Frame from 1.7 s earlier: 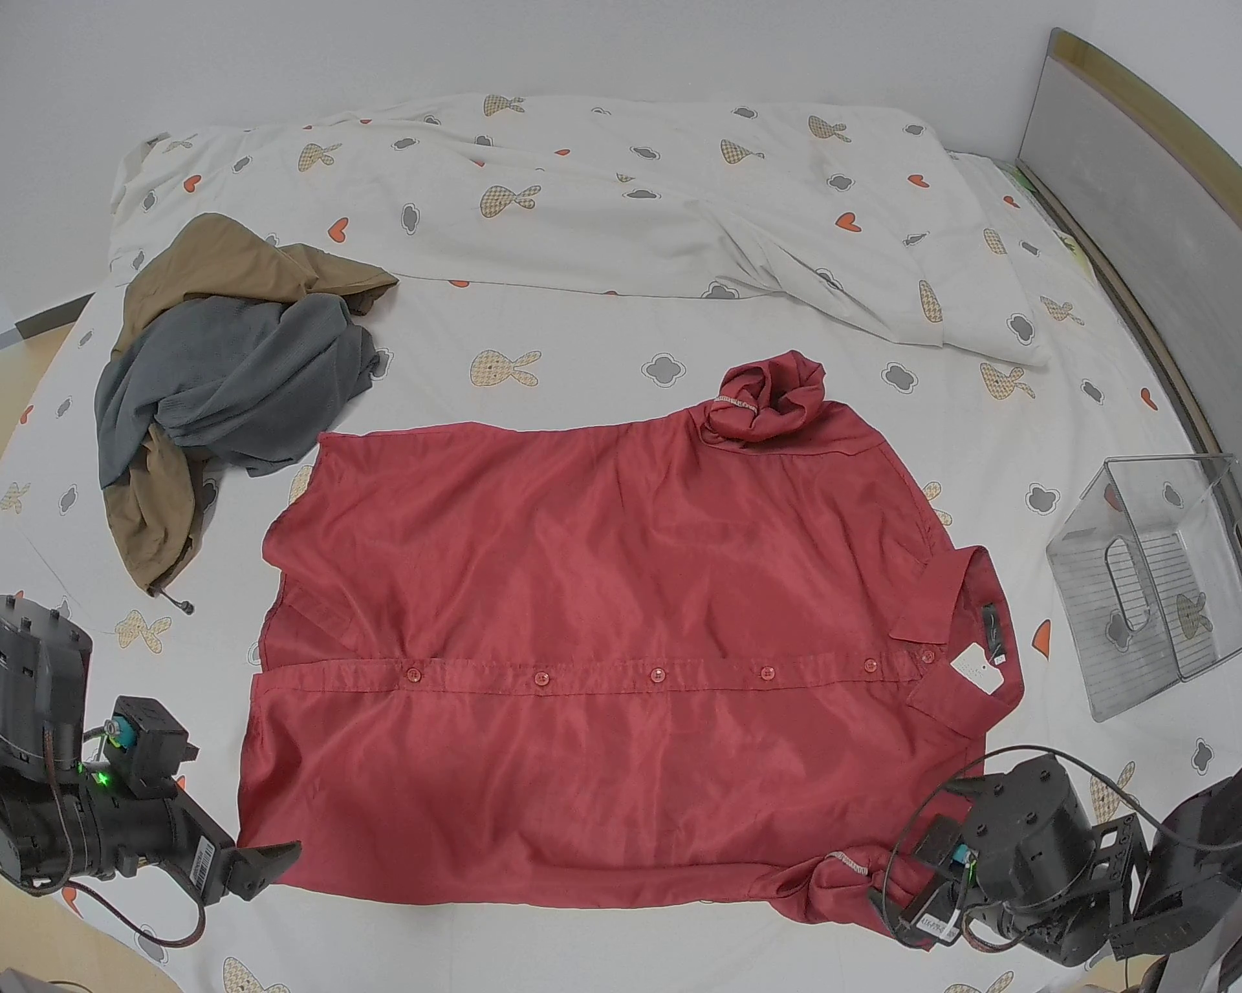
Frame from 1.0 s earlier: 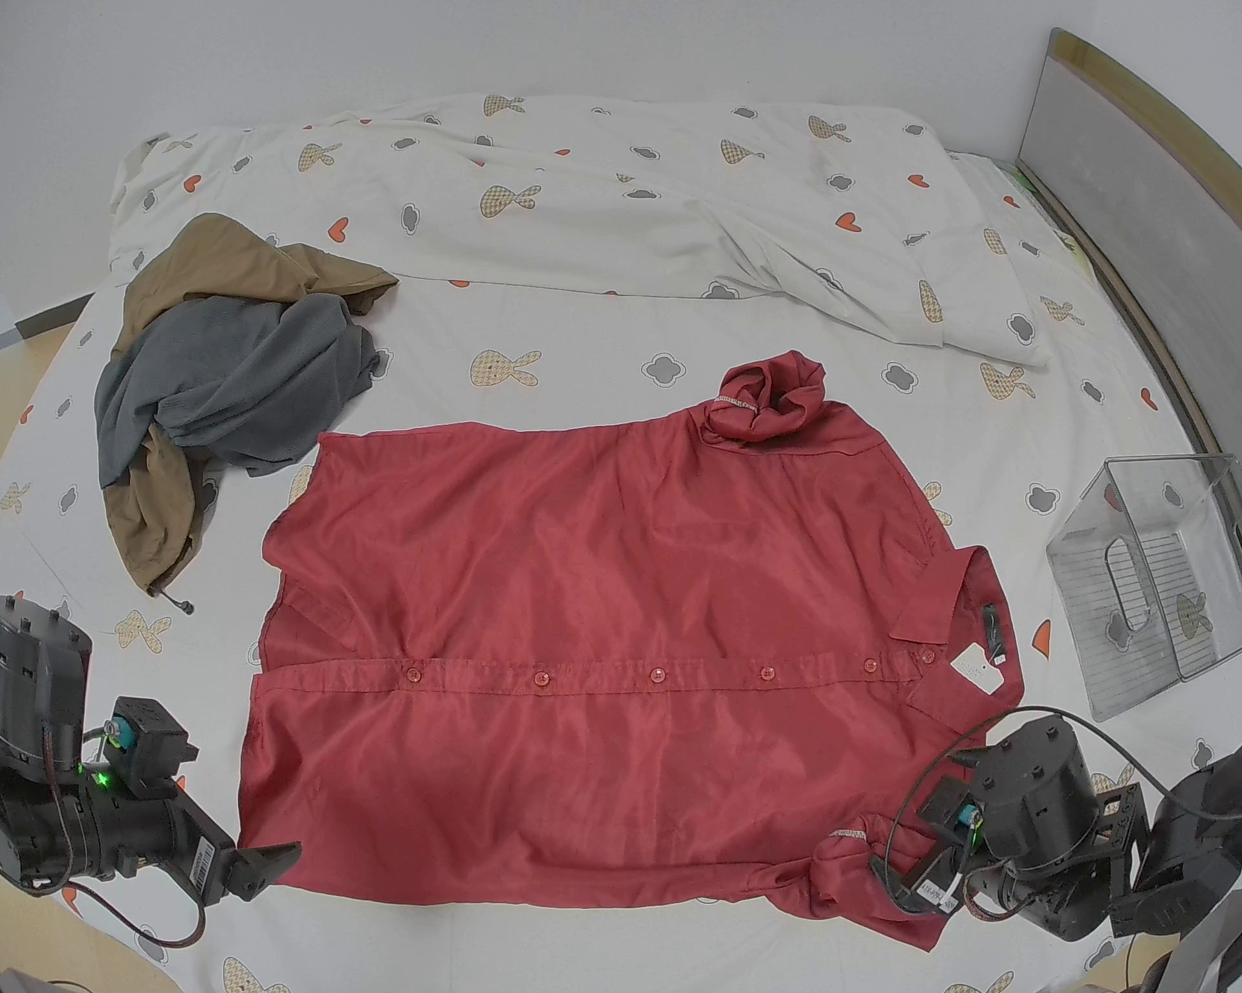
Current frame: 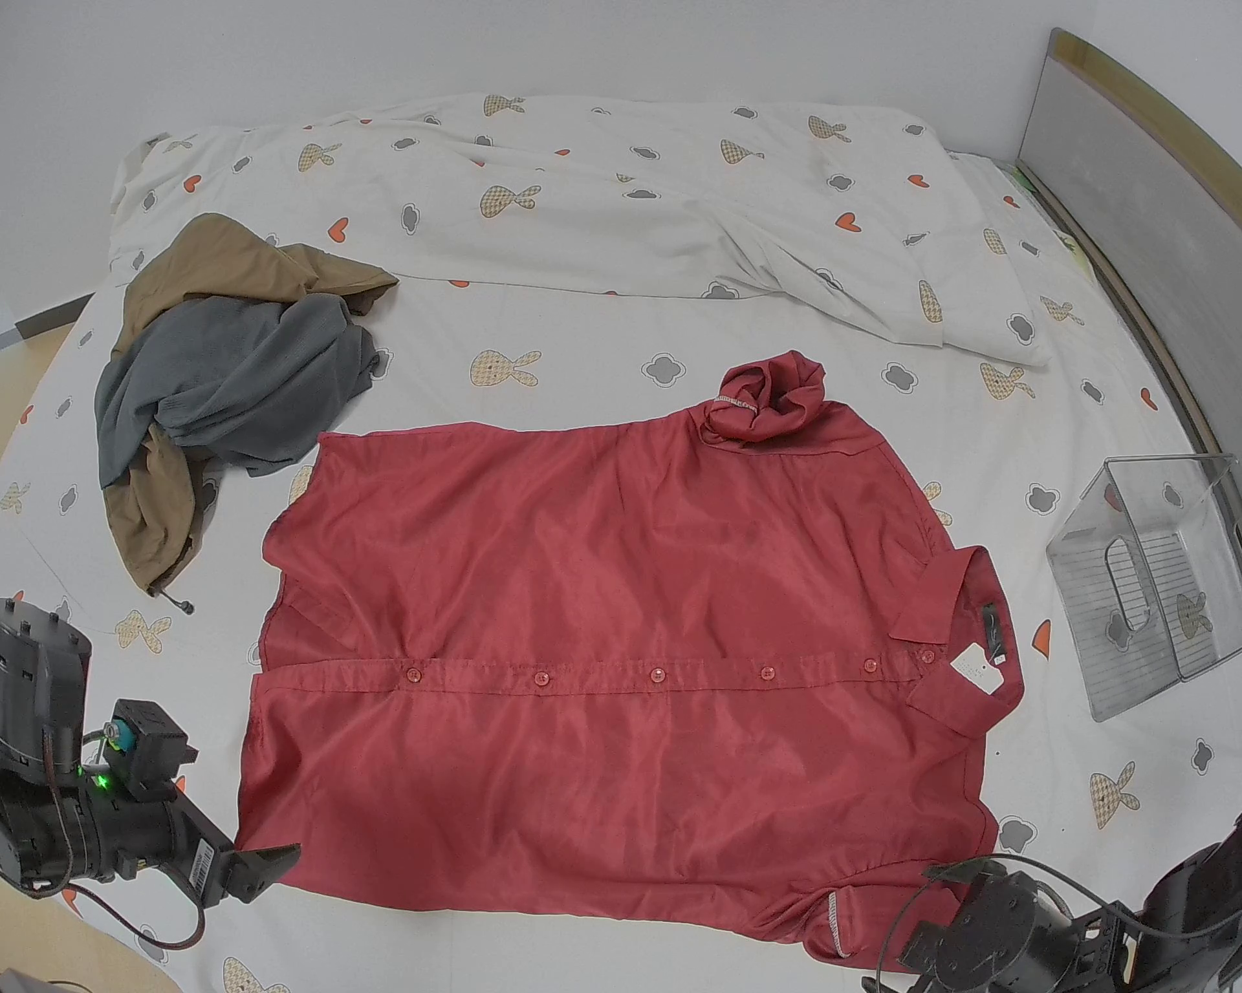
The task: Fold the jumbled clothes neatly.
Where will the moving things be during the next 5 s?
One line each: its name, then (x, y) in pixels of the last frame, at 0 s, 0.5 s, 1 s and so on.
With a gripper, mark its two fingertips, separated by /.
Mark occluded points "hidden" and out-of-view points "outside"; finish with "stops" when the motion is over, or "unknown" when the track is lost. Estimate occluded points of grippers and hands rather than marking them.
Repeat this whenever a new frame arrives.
red button-up shirt: (623, 665) (623, 665) (623, 664) (619, 654) (617, 645) (617, 644) (615, 643) (616, 641) (622, 635) (630, 619) (632, 608)
robot's left gripper: (204, 749)/(300, 839) (200, 746)/(296, 837) (199, 747)/(296, 837) (221, 765)/(313, 866) (264, 809)/(345, 918) (300, 794)/(383, 895) (314, 818)/(391, 910) (307, 805)/(384, 889) (280, 717)/(368, 798) (224, 642)/(316, 710) (192, 624)/(282, 685)
robot's right gripper: (865, 973)/(929, 868) (831, 951)/(883, 878) (867, 907)/(874, 896) (887, 862)/(896, 851) (898, 809)/(908, 798) (873, 789)/(883, 778) (863, 784)/(873, 774) (862, 781)/(872, 770) (856, 795)/(866, 784) (844, 808)/(854, 798) (844, 812)/(853, 802)

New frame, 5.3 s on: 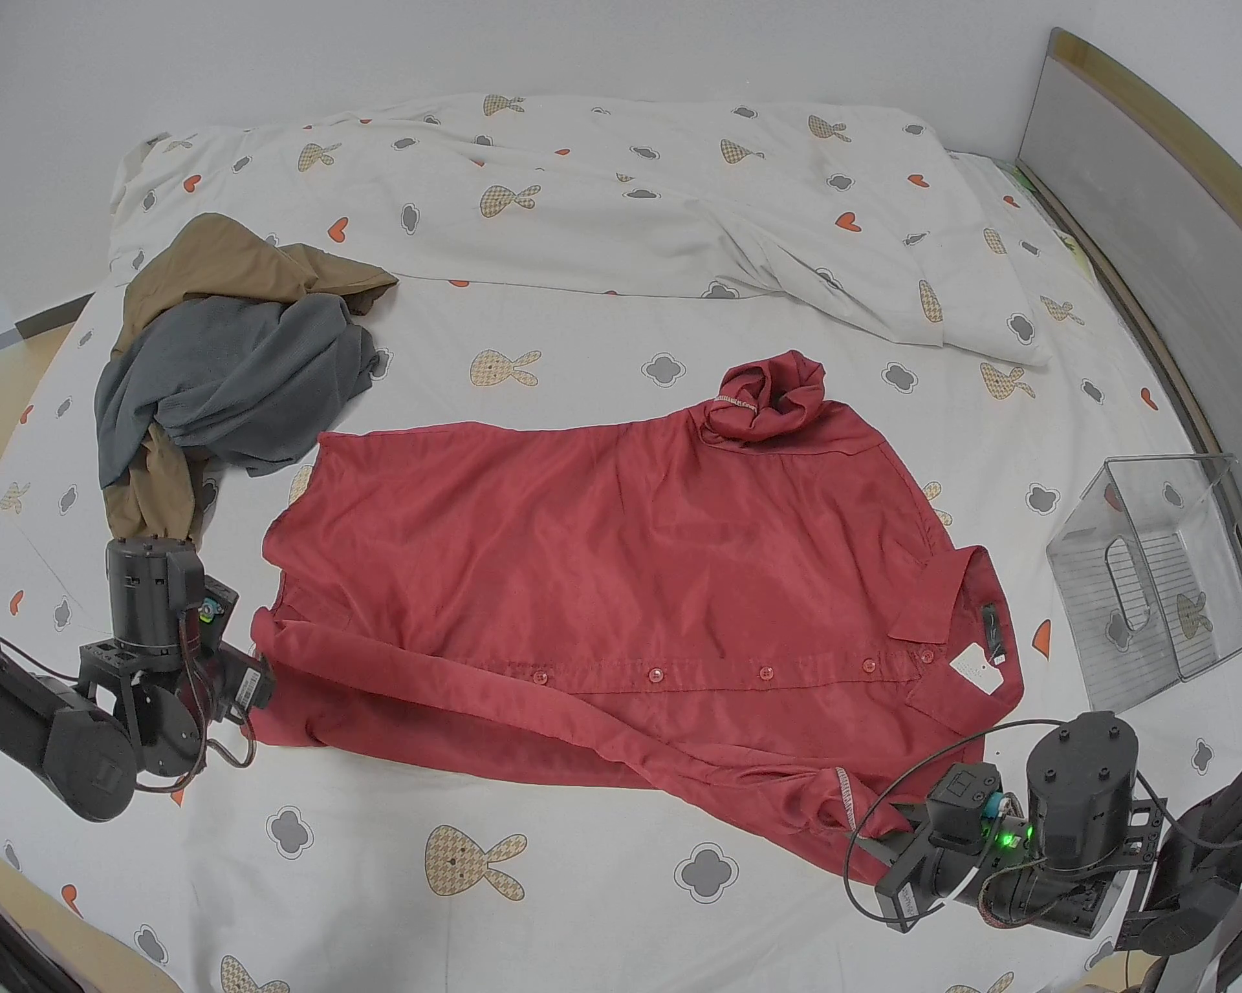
red button-up shirt: (631, 607) (631, 607) (631, 607) (631, 607) (630, 614) (629, 621) (627, 638) (628, 619) (629, 606) stops
robot's left gripper: (174, 598)/(265, 652) (224, 614)/(318, 678) (266, 610)/(356, 676) (291, 621)/(358, 671) (314, 664)/(318, 668) (281, 737)/(286, 740) (302, 807)/(307, 812) (276, 737)/(280, 741) (309, 674)/(313, 677) (310, 655)/(315, 658) (256, 613)/(349, 668)
robot's right gripper: (843, 813)/(853, 803) (843, 815)/(852, 805) (842, 814)/(852, 805) (845, 812)/(855, 802) (850, 806)/(860, 796) (902, 825)/(912, 816) (915, 879)/(924, 867) (887, 770)/(896, 761) (865, 711)/(874, 703) (855, 661)/(865, 654) (802, 671)/(892, 612)

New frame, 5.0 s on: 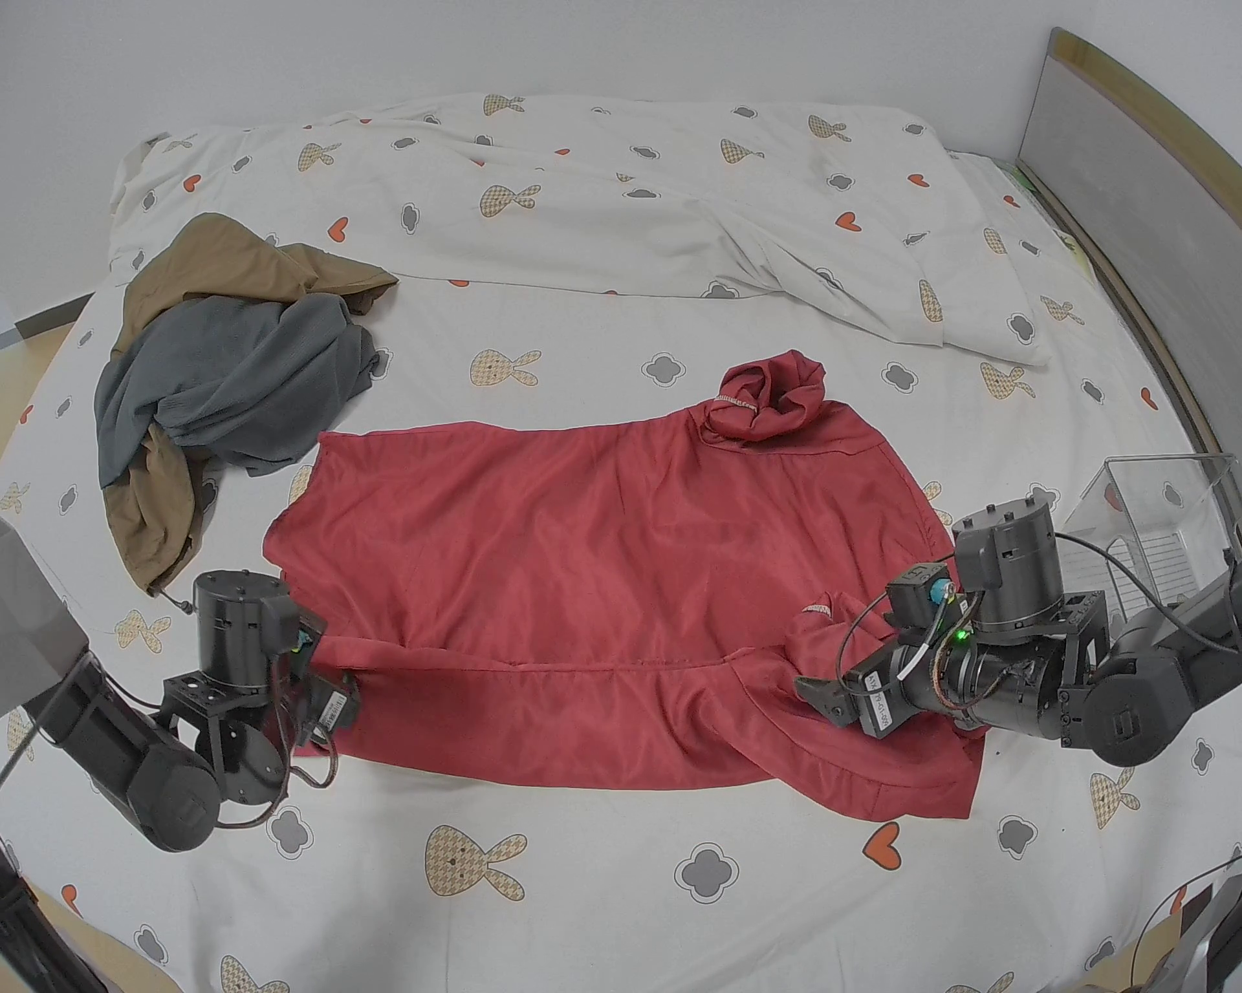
robot's left gripper: (256, 613)/(349, 668) (193, 586)/(285, 623) (215, 628)/(308, 656) (298, 685)/(376, 690) (320, 711)/(396, 713) (329, 721)/(403, 723) (330, 723)/(404, 725) (318, 714)/(391, 712) (315, 713)/(388, 709) stops
robot's right gripper: (802, 671)/(892, 612) (861, 636)/(952, 581) (896, 653)/(976, 616) (898, 690)/(965, 676) (889, 734)/(955, 726) (885, 721)/(916, 723) (904, 668)/(907, 669) (918, 575)/(922, 577) (922, 523)/(925, 525) (924, 557)/(927, 559) (902, 545)/(934, 559)

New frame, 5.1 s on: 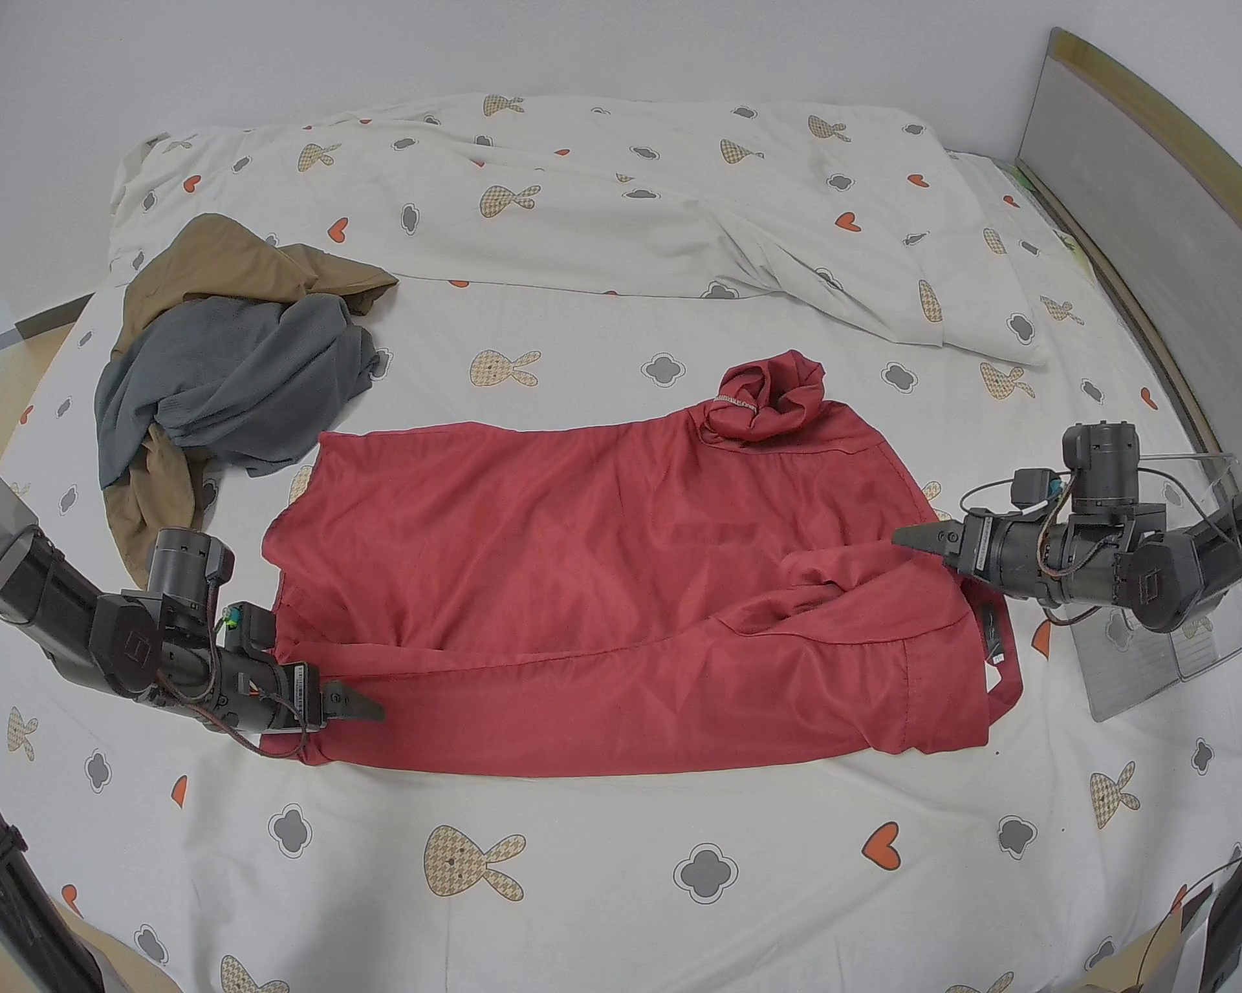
robot's right gripper: (898, 530)/(949, 554) (873, 488)/(931, 516) (807, 552)/(871, 572) (795, 686)/(868, 685) (828, 564)/(899, 576) (841, 597)/(912, 607) (828, 594)/(863, 599) (858, 543)/(862, 544) (857, 450)/(862, 452) (845, 508)/(850, 507) (855, 601)/(860, 599)

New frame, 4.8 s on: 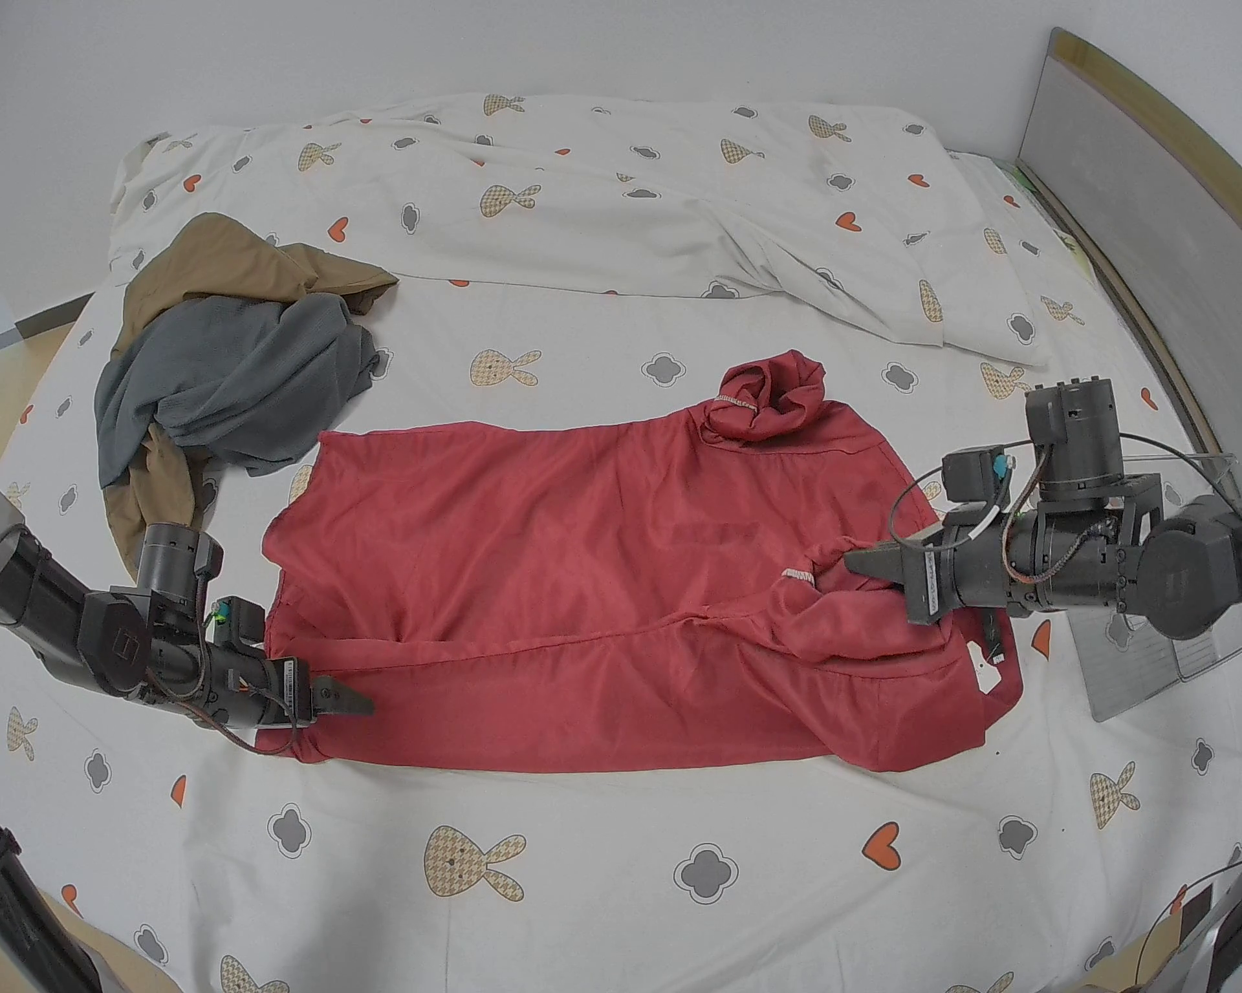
robot's left gripper: (301, 705)/(372, 699) (300, 704)/(371, 698) (299, 702)/(370, 696) (299, 701)/(370, 695) (299, 701)/(370, 695) (282, 663)/(351, 652) (286, 610)/(354, 596) (272, 586)/(342, 571) (274, 575)/(345, 558) (326, 610)/(402, 602) (341, 629)/(418, 624)
robot's right gripper: (852, 552)/(857, 550) (851, 658)/(856, 655) (856, 648)/(861, 645) (854, 664)/(879, 647) (834, 608)/(913, 593) (776, 677)/(860, 674) (774, 742)/(859, 739) (753, 737)/(836, 735) (782, 706)/(862, 706) (905, 688)/(975, 705) (909, 737)/(966, 750)

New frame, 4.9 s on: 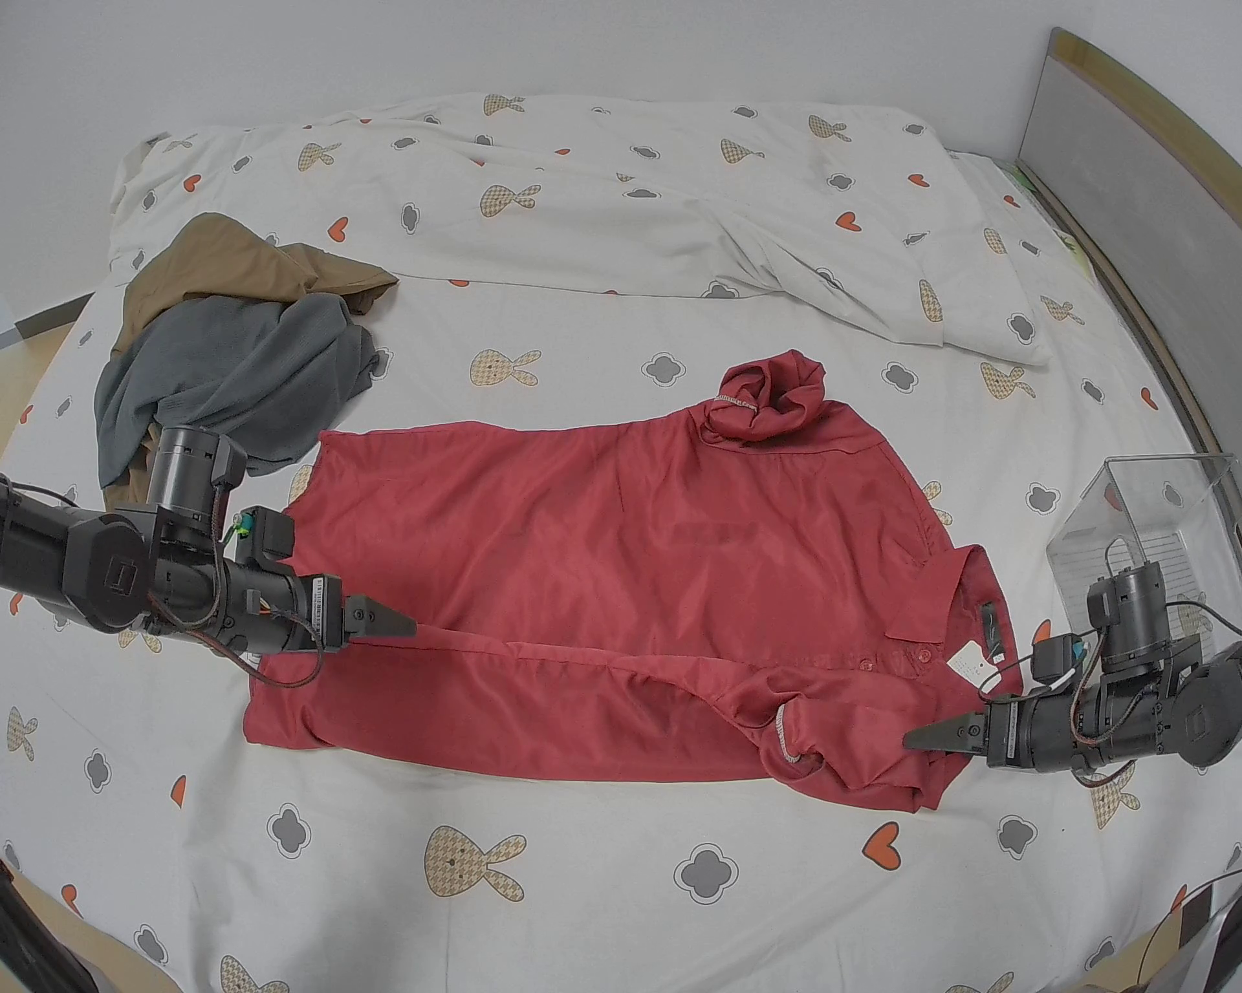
robot's left gripper: (340, 627)/(418, 622) (342, 632)/(419, 627) (341, 633)/(418, 629) (343, 638)/(419, 633) (331, 638)/(404, 629) (324, 635)/(395, 624) (314, 625)/(385, 612) (275, 568)/(347, 548) (344, 620)/(423, 607) (363, 652)/(441, 638) (318, 626)/(390, 609)
robot's right gripper: (907, 735)/(968, 746) (891, 726)/(944, 744) (861, 728)/(913, 747) (884, 728)/(890, 730) (904, 651)/(909, 654) (908, 642)/(913, 642) (893, 642)/(912, 643) (927, 596)/(976, 600) (823, 621)/(878, 630) (772, 667)/(833, 677) (780, 676)/(840, 687)

